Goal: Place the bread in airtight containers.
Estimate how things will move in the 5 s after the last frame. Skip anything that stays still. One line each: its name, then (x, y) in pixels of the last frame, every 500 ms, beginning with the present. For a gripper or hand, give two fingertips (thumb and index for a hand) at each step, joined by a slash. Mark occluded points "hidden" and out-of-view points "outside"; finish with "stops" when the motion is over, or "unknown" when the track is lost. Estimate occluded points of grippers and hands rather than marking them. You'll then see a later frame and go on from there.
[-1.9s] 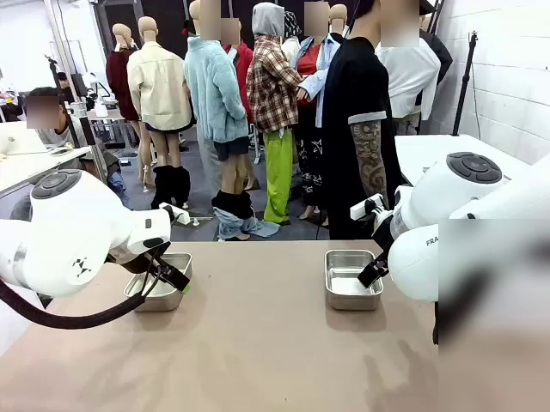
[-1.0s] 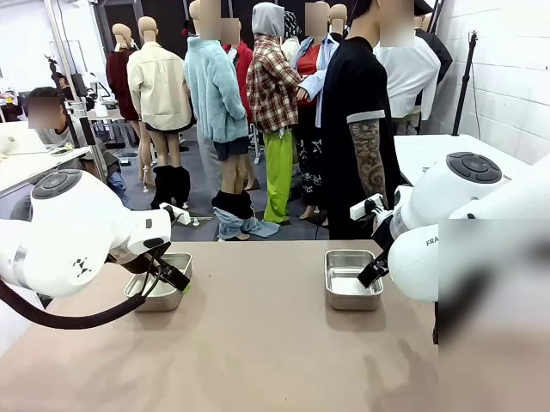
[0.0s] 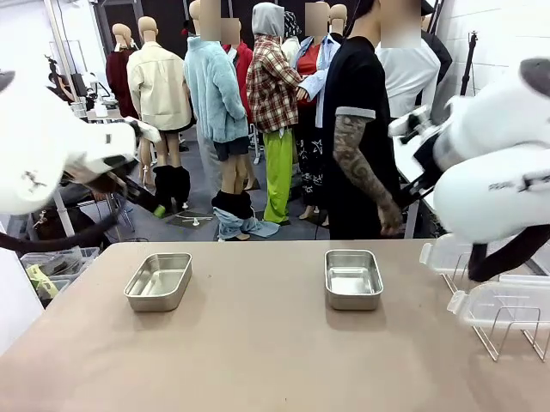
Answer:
metal baking tray: hidden (483, 183) (461, 177) (440, 170) (398, 170) (324, 179) (282, 188) (265, 197) (264, 197) (266, 197) (269, 196)
metal tongs: hidden (492, 189) (467, 181) (443, 173) (389, 171) (293, 178) (246, 185) (234, 192) (232, 193) (234, 193) (237, 192)
golden croissant: hidden hidden hidden hidden (397, 161) (323, 172) (282, 183) (268, 191) stops
golden croissant: hidden hidden hidden hidden (414, 158) (352, 170) (316, 181) (302, 190) stops
hand on the left: (400, 227)/(394, 235) (488, 179)/(489, 188) (462, 170)/(460, 183) (437, 162)/(431, 179) (380, 159)/(372, 178) (279, 166)/(267, 182) (227, 173)/(216, 189) (212, 180)/(203, 196) (211, 180)/(201, 196) (213, 179)/(203, 196) (216, 179)/(206, 195)
hand on the right: outside (432, 154)/(438, 149) (436, 151)/(443, 150) (440, 148)/(447, 151) (423, 152)/(430, 158) (375, 165)/(382, 173) (345, 175)/(351, 186) (331, 181)/(336, 195) (330, 182)/(335, 196) (332, 182)/(337, 196) (335, 181)/(339, 196)
robot's left gripper: (162, 213)/(136, 196) (90, 190)/(58, 179) (72, 201)/(39, 192) (71, 195)/(38, 185) (71, 195)/(38, 185) (71, 195)/(38, 185) (71, 195)/(38, 185) (71, 195)/(38, 185) (71, 195)/(38, 185) (71, 195)/(38, 185) (83, 194)/(51, 183)
robot's right gripper: (430, 188)/(397, 208) outside/(521, 173) outside outside outside outside outside outside outside outside outside/(538, 161)

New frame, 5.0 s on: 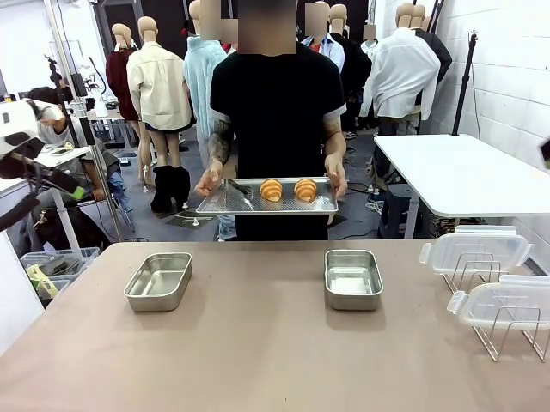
robot's left gripper: (83, 194)/(51, 183) (123, 209)/(91, 199) (120, 236)/(86, 235) (123, 237)/(89, 236) (142, 256)/(110, 258) (156, 263)/(125, 266) (156, 267)/(125, 271) (157, 278)/(132, 281) (151, 279)/(140, 280) (147, 280)/(145, 280) (147, 280)/(146, 280)
robot's right gripper: outside/(538, 161) (432, 169)/(394, 175) (422, 225)/(385, 226) (420, 223)/(383, 225) (397, 255)/(362, 256) (393, 265)/(359, 265) (391, 276)/(357, 275) (384, 282)/(360, 281) (375, 280)/(369, 280) stops

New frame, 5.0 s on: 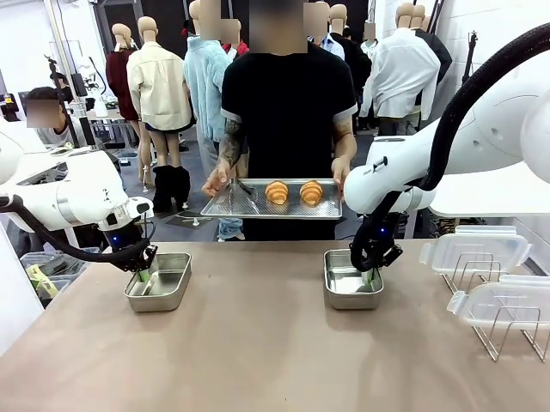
stainless steel container: (159, 282) (159, 282) (159, 282) (170, 271) (175, 249) stops
stainless steel container: (353, 280) (353, 280) (353, 280) (353, 264) (356, 237) stops
metal tongs: (242, 194) (242, 194) (242, 194) (241, 194) (241, 194) (240, 193) (239, 185) (238, 176) (251, 177) (254, 174) (221, 177)
golden croissant: (277, 192) (275, 192) (275, 192) (274, 192) (274, 192) (273, 191) (271, 191) (268, 191) (268, 195) (260, 192) (221, 197)
hand on the left: (224, 179)/(213, 195) (223, 179)/(211, 194) (223, 179)/(211, 194) (222, 179)/(211, 195) (222, 179)/(211, 195) (221, 179)/(210, 195) (229, 174)/(216, 186) (237, 169)/(223, 176) (251, 167)/(236, 174) (254, 160)/(240, 167) (231, 167)/(213, 169)
hand on the right: (338, 182)/(343, 199) (337, 182)/(342, 199) (337, 182)/(342, 199) (336, 183)/(342, 200) (337, 183)/(342, 200) (337, 184)/(342, 200) (334, 188)/(340, 201) (332, 193)/(338, 203) (331, 196)/(337, 204) (333, 197)/(339, 204) (334, 192)/(341, 200)
robot's left gripper: (147, 280)/(146, 280) (147, 280)/(146, 280) (147, 280)/(146, 280) (160, 267)/(158, 267) (162, 243)/(161, 243) stops
robot's right gripper: (371, 278)/(370, 278) (371, 278)/(370, 278) (371, 278)/(370, 278) (372, 260)/(370, 260) (376, 237)/(374, 237) stops

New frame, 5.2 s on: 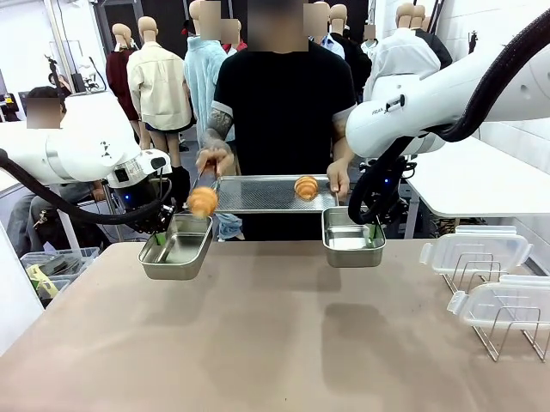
stainless steel container: (176, 247) (176, 247) (176, 247) (176, 247) (176, 247) (176, 248) (177, 257) (179, 279) (180, 288) stops
metal tongs: (206, 180) (189, 216) (211, 175) (236, 182) (238, 190) (239, 191) (240, 190) (245, 188) (243, 188) (237, 189) (235, 191)
golden croissant: (202, 201) (183, 247) (184, 248) (184, 248) (184, 248) (184, 248) (185, 258) (187, 279) (187, 287) stops
hand on the left: (220, 172)/(200, 172) (208, 197)/(184, 197) (221, 165)/(201, 170) (236, 175)/(220, 183) (238, 180)/(221, 187) (237, 181)/(221, 188) (238, 180)/(222, 187) (244, 178)/(228, 185) (242, 178)/(227, 186) (238, 179)/(222, 188) (236, 180)/(220, 189)
robot's left gripper: (163, 242)/(162, 242) (163, 242)/(162, 243) (163, 242)/(162, 243) (163, 242)/(162, 243) (163, 242)/(162, 243) (163, 242)/(162, 243) (164, 250)/(163, 250) (166, 275)/(165, 275) (167, 281)/(163, 281) (171, 269)/(152, 271) (139, 236)/(107, 238)

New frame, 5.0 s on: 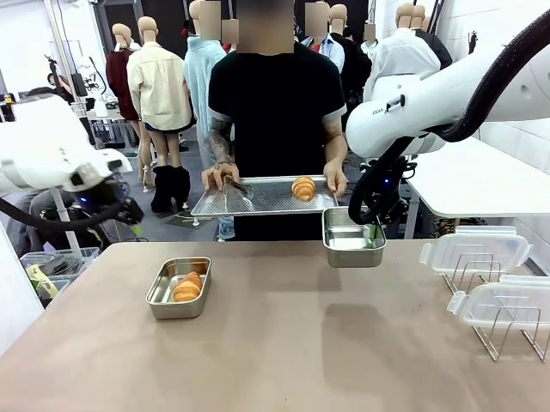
metal baking tray: (265, 195) (263, 194) (259, 197) (253, 201) (257, 203) (272, 196) (274, 197) (275, 197) (265, 194) (261, 192) (259, 191)
metal tongs: (235, 191) (234, 191) (250, 184) (278, 174) (271, 171) (268, 168) (291, 177) (299, 185) (248, 190) (233, 190) (229, 189)
golden croissant: (302, 188) (301, 187) (298, 189) (292, 193) (286, 188) (288, 185) (319, 215) (345, 239) stops
hand on the left: (236, 180)/(220, 189) (234, 180)/(218, 188) (248, 172)/(233, 181) (272, 160)/(258, 169) (262, 156)/(252, 166) (260, 154)/(247, 167) (280, 160)/(265, 172) (286, 167)/(271, 177) (238, 175)/(226, 185) (230, 178)/(214, 186) (230, 179)/(212, 186)
hand on the right: (332, 189)/(339, 196) (330, 189)/(338, 195) (326, 192)/(333, 198) (321, 196)/(327, 203) (324, 196)/(330, 203) (333, 190)/(340, 196) (336, 190)/(343, 196) (337, 190)/(344, 196) (328, 188)/(335, 194) (325, 187)/(331, 193) (322, 186)/(329, 192)
robot's left gripper: (139, 236)/(107, 238) (96, 227)/(63, 230) stops

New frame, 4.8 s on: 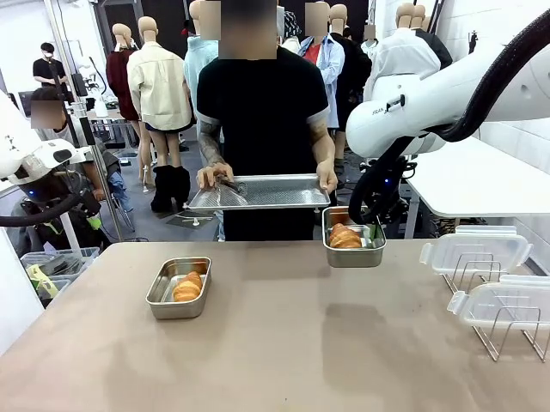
stainless steel container: (353, 237) (353, 237) (353, 238) (356, 258) (361, 278) (360, 287) stops
metal baking tray: (260, 191) (257, 191) (263, 192) (263, 191) (263, 192) (262, 193) (262, 193) (262, 193) (263, 194) (264, 195) (310, 185)
metal tongs: (229, 190) (228, 189) (234, 189) (234, 189) (233, 190) (233, 191) (233, 191) (233, 191) (234, 191) (234, 191) (281, 182)
golden croissant: (345, 239) (345, 239) (345, 239) (348, 260) (353, 280) (352, 288) stops
hand on the left: (231, 179)/(212, 186) (229, 179)/(211, 185) (234, 180)/(217, 189) (236, 179)/(216, 187) (237, 180)/(216, 188) (236, 180)/(216, 188) (236, 180)/(216, 189) (233, 179)/(214, 187) (229, 177)/(212, 184) (226, 176)/(210, 183) (266, 170)/(253, 186)
hand on the right: (323, 186)/(330, 192) (321, 185)/(328, 191) (327, 187)/(333, 193) (327, 187)/(334, 193) (327, 189)/(334, 195) (326, 189)/(333, 196) (326, 189)/(333, 196) (326, 189)/(333, 196) (328, 189)/(334, 196) (329, 190)/(336, 197) (356, 174)/(365, 179)
robot's right gripper: (374, 237)/(373, 237) (374, 237)/(373, 237) (374, 238)/(373, 238) (376, 258)/(375, 258) (380, 278)/(379, 278) (381, 286)/(373, 286) (390, 275)/(363, 276) (403, 240)/(366, 243) (459, 208)/(417, 214) (532, 200)/(486, 201) (528, 200)/(483, 202)

